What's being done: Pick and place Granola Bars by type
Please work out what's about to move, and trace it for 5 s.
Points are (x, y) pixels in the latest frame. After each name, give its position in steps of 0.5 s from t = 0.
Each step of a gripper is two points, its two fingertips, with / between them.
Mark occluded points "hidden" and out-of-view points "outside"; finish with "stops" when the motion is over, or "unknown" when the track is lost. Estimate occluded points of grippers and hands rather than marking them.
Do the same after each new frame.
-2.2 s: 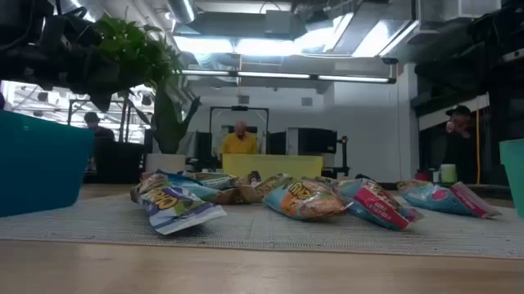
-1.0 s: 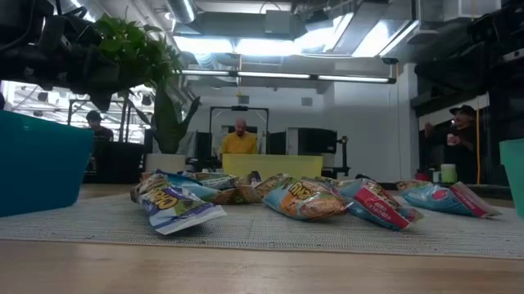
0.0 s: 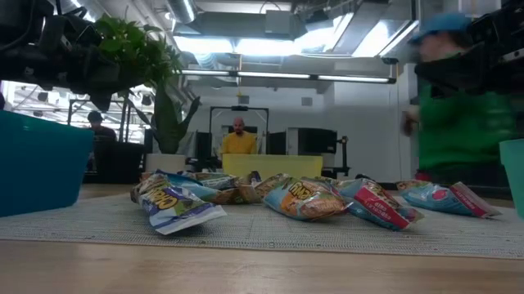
robot's left gripper: (143, 79)/(143, 79) (143, 79)/(143, 79) (143, 79)/(143, 79) (143, 79)/(143, 79) (145, 63)/(144, 63) (136, 6)/(135, 3) outside (229, 8)/outside (198, 84)/(197, 70) (194, 142)/(187, 134) (193, 163)/(187, 161)

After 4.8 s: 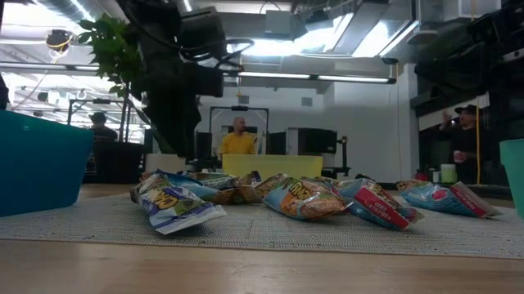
green and brown granola bar: (227, 180) (227, 180) (227, 180) (230, 180) (233, 180) (262, 119) hidden hidden hidden hidden (59, 3)
robot's left gripper: (192, 158)/(185, 154) (195, 167)/(189, 165) (192, 174)/(188, 173) (193, 193)/(189, 193) (204, 183)/(203, 183) (234, 116)/(235, 115) outside outside outside outside outside

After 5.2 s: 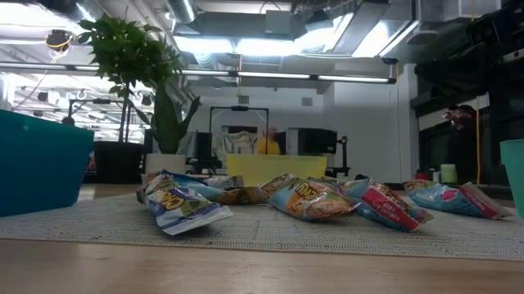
robot's left gripper: outside outside outside outside outside (54, 5)/outside (167, 28)/(165, 10) (213, 68)/(211, 56) (227, 118)/(221, 113) (232, 160)/(221, 155) (233, 187)/(221, 187)

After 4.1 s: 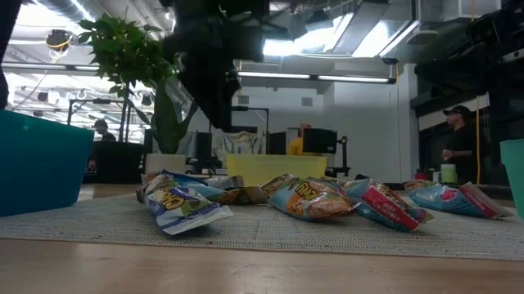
silver-white granola bar: (201, 184) (201, 184) (200, 184) (199, 184) (198, 173) (255, 73) hidden hidden hidden hidden (279, 59)
robot's left gripper: (227, 129)/(219, 125) (233, 166)/(221, 162) (231, 193)/(219, 193) (229, 194)/(225, 195) (234, 178)/(233, 177) (287, 62)/(287, 60) outside outside outside outside (294, 20)/(295, 17)

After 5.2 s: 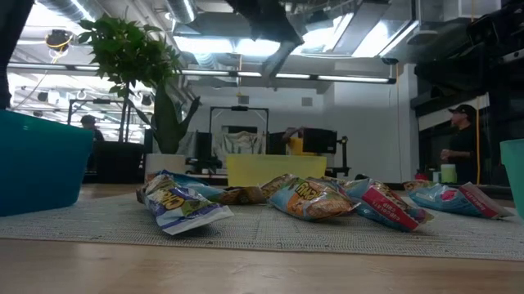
silver-white granola bar: (279, 59) (268, 89) (257, 120) hidden hidden hidden hidden hidden hidden hidden hidden
robot's left gripper: (294, 42)/(295, 41) (284, 55)/(286, 54) (278, 108)/(279, 107) (280, 134)/(280, 135) (288, 156)/(286, 160) (297, 141)/(293, 150) (309, 92)/(316, 94) (291, 100)/(296, 97) (262, 100)/(263, 95) (180, 65)/(174, 52) (170, 37)/(155, 21)

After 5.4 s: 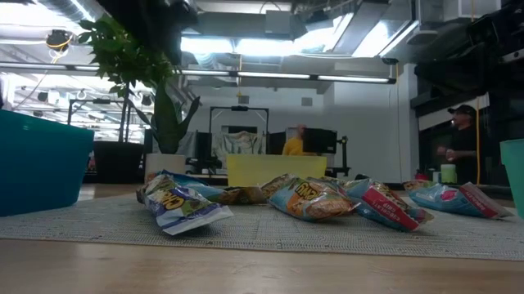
blue and orange granola bar: (209, 190) (209, 190) (209, 190) (206, 190) (203, 190) (209, 96) (226, 54) (246, 32) (265, 10) (273, 85) (275, 131)
robot's left gripper: (177, 62)/(154, 49) (207, 117)/(188, 115) (212, 173)/(194, 175) (208, 201)/(188, 205) (200, 200)/(192, 200) (207, 113)/(205, 110) outside outside (281, 10)/(282, 7) (284, 88)/(286, 86) (280, 132)/(282, 131)

